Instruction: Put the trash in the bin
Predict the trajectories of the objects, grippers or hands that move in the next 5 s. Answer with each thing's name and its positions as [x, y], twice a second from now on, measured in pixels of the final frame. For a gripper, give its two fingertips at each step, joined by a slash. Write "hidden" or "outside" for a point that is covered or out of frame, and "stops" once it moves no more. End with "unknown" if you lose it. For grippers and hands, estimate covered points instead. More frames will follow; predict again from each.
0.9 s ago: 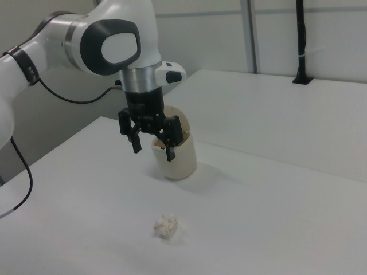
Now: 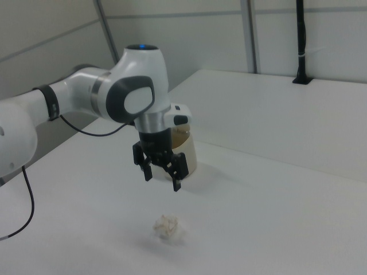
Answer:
crumpled white paper ball: [166, 226] [166, 226] [166, 226] [166, 226] [169, 223] [170, 213] [164, 178] [159, 144] [165, 134] hidden hidden
gripper: [177, 189]/[151, 180] [177, 208]/[154, 201] [174, 218]/[152, 212] [180, 228]/[159, 223] [178, 232]/[162, 229] [177, 219]/[171, 218] [182, 177]/[177, 175] [162, 155]/[158, 152] [169, 145]/[165, 142] [174, 135]/[169, 130] [172, 134]/[161, 123]

